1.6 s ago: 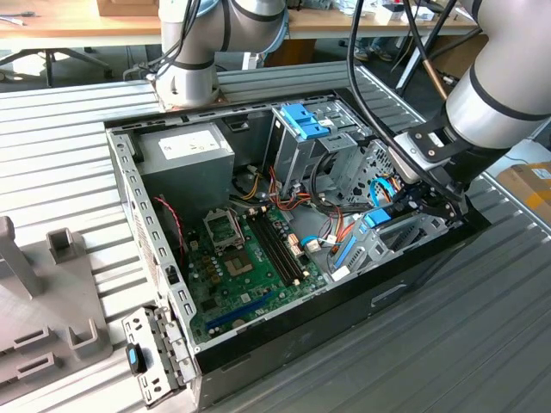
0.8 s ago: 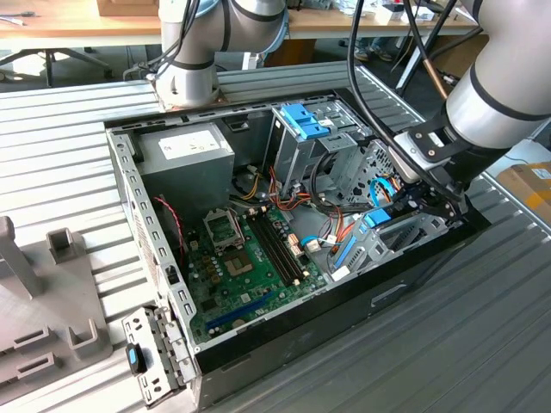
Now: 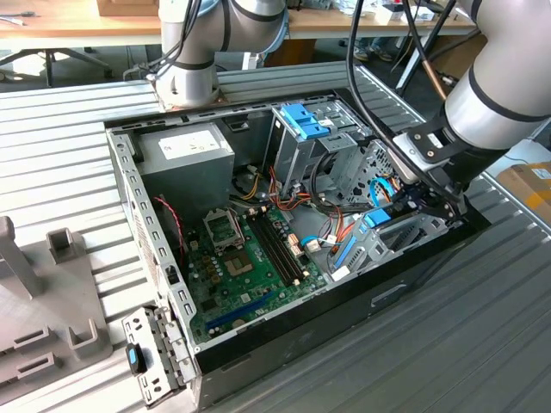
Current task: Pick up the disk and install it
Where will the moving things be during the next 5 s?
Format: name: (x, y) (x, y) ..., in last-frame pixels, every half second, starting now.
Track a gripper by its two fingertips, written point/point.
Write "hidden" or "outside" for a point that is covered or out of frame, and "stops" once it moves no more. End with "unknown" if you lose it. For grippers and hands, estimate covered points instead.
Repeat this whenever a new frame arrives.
gripper: (402, 201)/(404, 204) (402, 201)/(404, 205) (401, 201)/(404, 205) (401, 202)/(404, 206) (401, 202)/(403, 206) (401, 202)/(403, 206) (400, 202)/(403, 206) (400, 203)/(403, 206) (398, 200)/(405, 209) (397, 196)/(407, 212) (410, 179)/(421, 195)

